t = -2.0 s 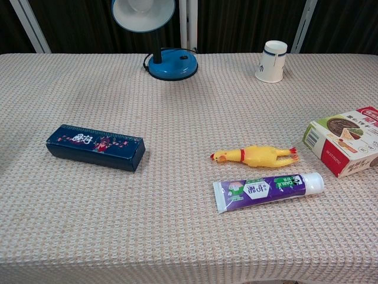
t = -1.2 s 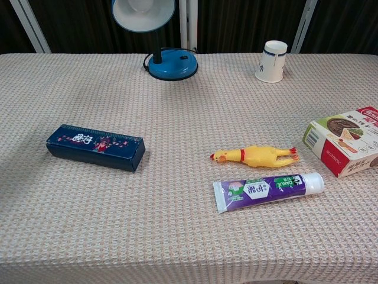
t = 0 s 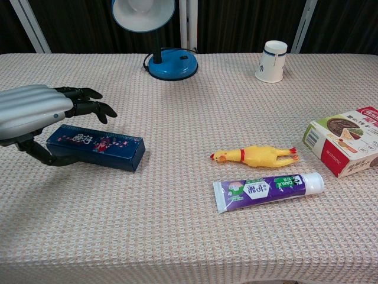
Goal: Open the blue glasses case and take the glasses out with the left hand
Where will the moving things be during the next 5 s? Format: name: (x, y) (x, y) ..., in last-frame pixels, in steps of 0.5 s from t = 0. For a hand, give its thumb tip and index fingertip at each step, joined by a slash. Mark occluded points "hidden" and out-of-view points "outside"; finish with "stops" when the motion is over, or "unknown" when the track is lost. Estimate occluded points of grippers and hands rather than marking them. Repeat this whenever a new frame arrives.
blue glasses case: (96, 147) (96, 147) (95, 148) (94, 149) (95, 150) (96, 151) (97, 152) (99, 155) (96, 153) (100, 145) (100, 146)
left robot hand: (79, 158)/(106, 123) (80, 158)/(102, 128) (82, 157)/(102, 131) (84, 155)/(101, 132) (86, 155)/(101, 134) (89, 154)/(103, 135) (90, 152)/(104, 136) (94, 147)/(106, 137) (93, 142)/(102, 133) (85, 111)/(108, 83) (48, 128)/(72, 93)

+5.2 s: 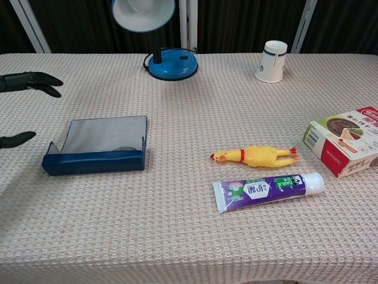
blue glasses case: (100, 146) (100, 146) (100, 146) (100, 146) (99, 144) (87, 140) (78, 135) (65, 132) (55, 134) (51, 138) (50, 138)
wire-rimmed glasses: (105, 157) (105, 157) (105, 157) (106, 156) hidden hidden hidden (81, 126) (76, 126) (71, 125) (70, 125)
left robot hand: (35, 133)/(60, 96) (63, 162)/(87, 114) (106, 165)/(131, 109) (126, 164)/(148, 111) (135, 152)/(148, 105) (131, 135)/(138, 93) (125, 118)/(126, 80) (114, 107)/(112, 74) (100, 98)/(98, 69) (89, 93)/(87, 67) (82, 92)/(92, 84)

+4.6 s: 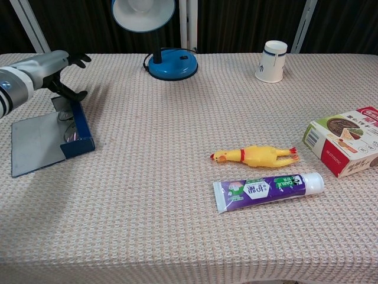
blue glasses case: (50, 138) (50, 138) (48, 139) (41, 144) (30, 152) (27, 161) (28, 164) stops
wire-rimmed glasses: (70, 125) (70, 125) (68, 125) (55, 127) (36, 134) (26, 143) (25, 147) stops
left robot hand: (87, 92)/(84, 67) (80, 92)/(95, 90) (69, 88)/(86, 103) (49, 86)/(59, 107) (22, 94)/(26, 117) (6, 109)/(7, 130) (13, 109)/(18, 111) (18, 116)/(25, 106) (23, 129)/(30, 117) (28, 136)/(33, 125) (32, 136)/(31, 128)

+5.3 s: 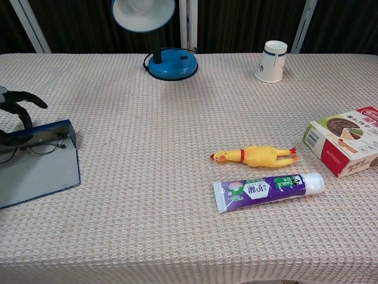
blue glasses case: (28, 164) (44, 159) (51, 151) (59, 138) (71, 128) (77, 119) (74, 117) (68, 117) (65, 123) stops
wire-rimmed glasses: (25, 147) (31, 146) (38, 138) (51, 128) (75, 135) (89, 135) (87, 131) (82, 131) (79, 129) stops
left robot hand: (32, 135)/(29, 129) (36, 132)/(28, 126) (44, 122)/(35, 117) (57, 111)/(48, 104) (72, 102)/(62, 95) (79, 93)/(67, 85) (76, 93)/(82, 67) (68, 94)/(68, 62) (67, 99)/(65, 70) (69, 101)/(69, 69) (57, 124)/(59, 85)

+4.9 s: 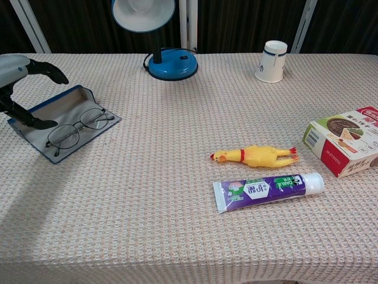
wire-rimmed glasses: (79, 128) (79, 128) (79, 128) (79, 128) (79, 128) (78, 128) (77, 135) (76, 131) (79, 130) (112, 150) (145, 167)
left robot hand: (57, 124)/(61, 83) (55, 124)/(53, 95) (72, 126)/(65, 105) (83, 130)/(73, 113) (86, 135)/(75, 124) (87, 134)/(77, 128) (88, 135)/(73, 130) (90, 133)/(76, 124) (92, 130)/(79, 122) (126, 150)/(120, 146) (157, 166)/(153, 162)

